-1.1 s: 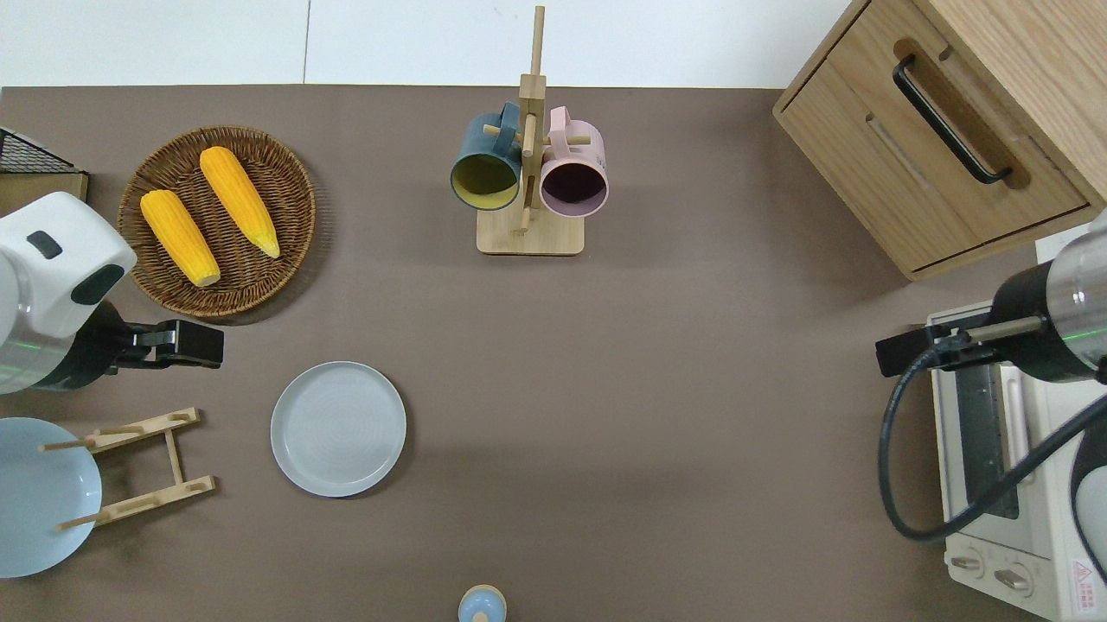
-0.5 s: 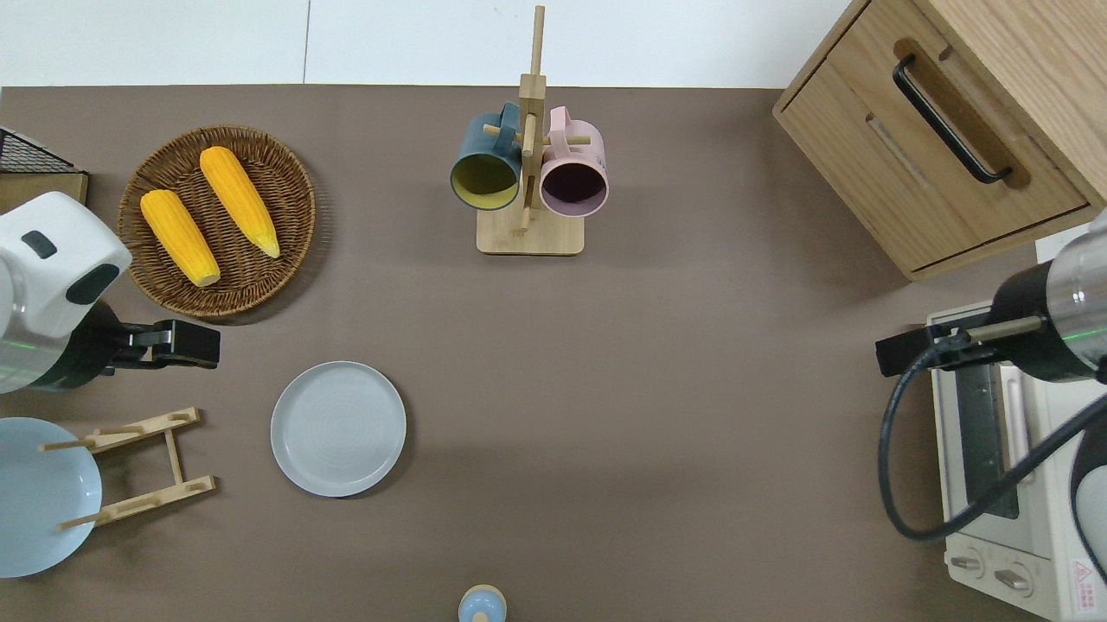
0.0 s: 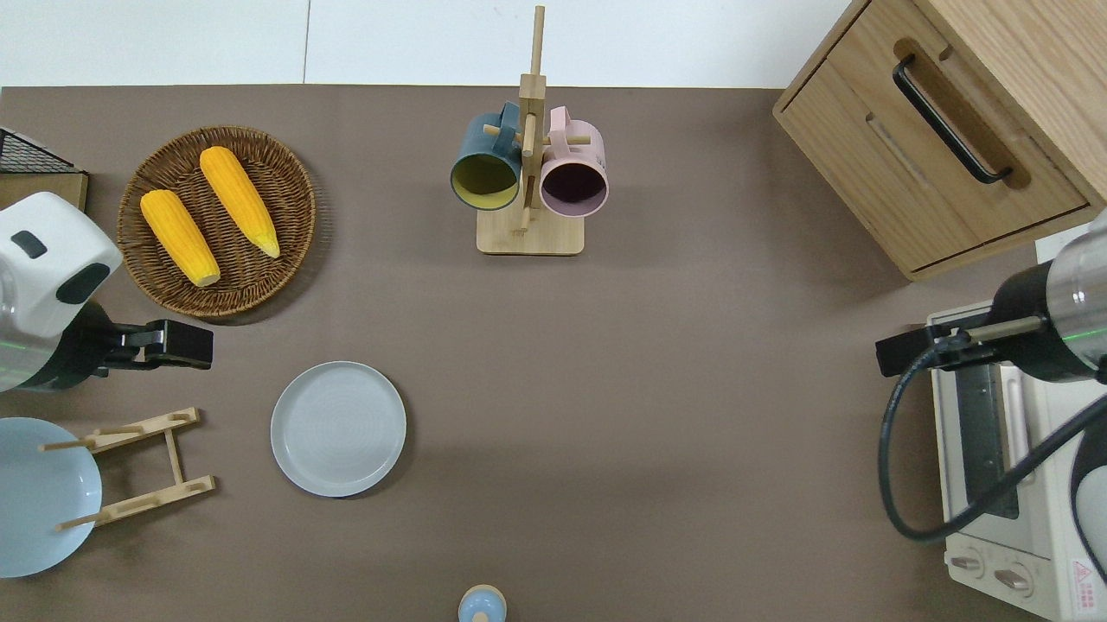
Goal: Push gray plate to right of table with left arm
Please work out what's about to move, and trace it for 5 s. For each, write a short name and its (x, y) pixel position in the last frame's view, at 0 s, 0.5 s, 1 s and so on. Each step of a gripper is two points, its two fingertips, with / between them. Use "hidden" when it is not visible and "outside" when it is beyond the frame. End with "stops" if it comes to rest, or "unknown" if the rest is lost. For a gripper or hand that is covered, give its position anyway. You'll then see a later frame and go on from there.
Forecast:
gray plate: (339, 428) (339, 428) (339, 428) (339, 428) (339, 428) (339, 428) (340, 428) (341, 428) (344, 427) (372, 422) (424, 417)
left gripper: (213, 337)/(211, 363) (185, 392)/(185, 413) (228, 432)/(228, 449) (258, 441)/(259, 456) (286, 438)/(288, 452) (304, 430)/(307, 444) (302, 429)/(305, 444) (301, 428)/(304, 444) (304, 428)/(308, 443) (334, 426)/(338, 441) (389, 425)/(395, 439)

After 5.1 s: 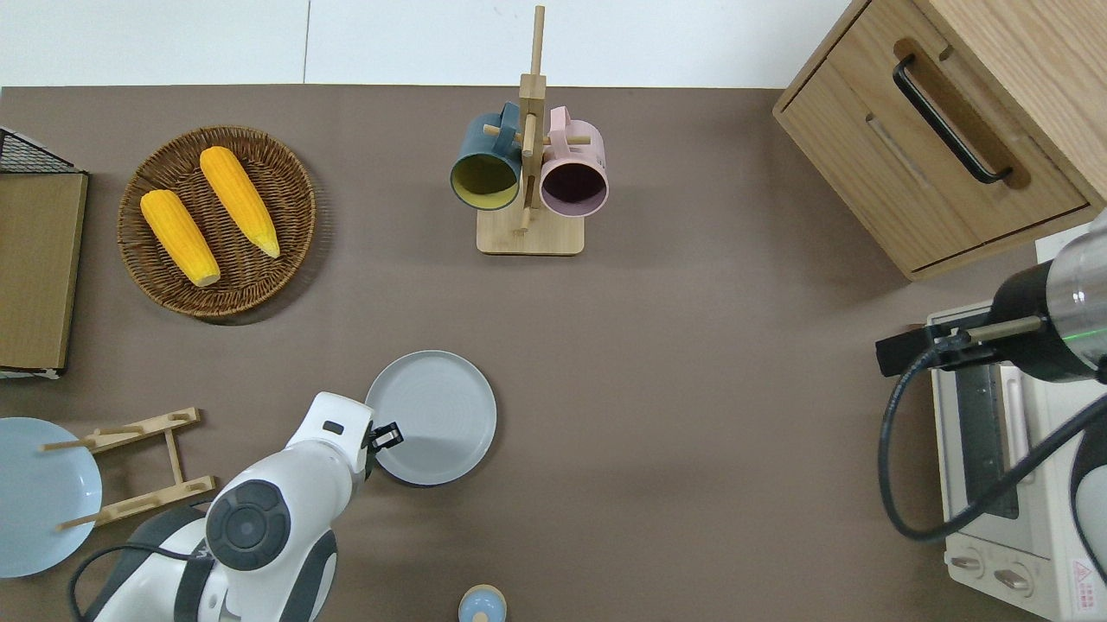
gray plate: (431, 416) (479, 414) (539, 408) (580, 403) (601, 402) (614, 399) stops
left gripper: (396, 425)/(403, 439) (448, 425)/(454, 439) (515, 421)/(523, 433) (557, 418)/(567, 429) (575, 417)/(586, 426) (586, 410)/(597, 419) (588, 396)/(598, 406) (489, 367)/(494, 385) (362, 358)/(364, 379) (282, 354)/(282, 378) (253, 351)/(253, 376)

